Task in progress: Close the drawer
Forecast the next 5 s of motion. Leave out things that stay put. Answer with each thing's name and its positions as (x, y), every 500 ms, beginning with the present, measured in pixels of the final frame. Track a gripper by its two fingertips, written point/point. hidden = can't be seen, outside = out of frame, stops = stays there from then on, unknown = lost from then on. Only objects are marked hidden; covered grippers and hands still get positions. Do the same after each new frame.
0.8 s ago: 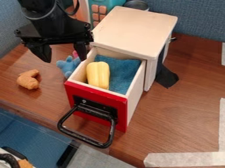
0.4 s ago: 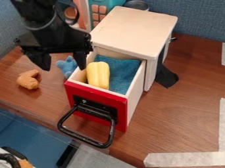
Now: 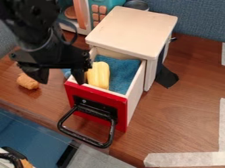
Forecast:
red-fronted wooden drawer: (105, 91) (105, 91) (105, 91) (105, 91) (105, 91) (105, 91) (108, 86) (112, 79) (115, 73) (118, 66) (121, 61)
yellow toy pepper: (98, 76) (98, 76) (98, 76) (98, 76) (98, 76) (98, 76) (102, 71) (105, 66) (109, 60) (113, 53) hidden
blue cloth: (114, 75) (114, 75) (114, 75) (114, 75) (114, 75) (114, 75) (118, 70) (121, 65) (125, 58) (129, 52) hidden
black robot gripper: (46, 83)/(81, 85) (41, 108)/(76, 112) (37, 128)/(71, 135) (37, 143)/(69, 151) (40, 147)/(71, 158) (46, 146)/(76, 157) (52, 138)/(83, 148) (57, 131)/(87, 140) (63, 122)/(92, 129) (68, 111)/(97, 117) (73, 104)/(101, 109)

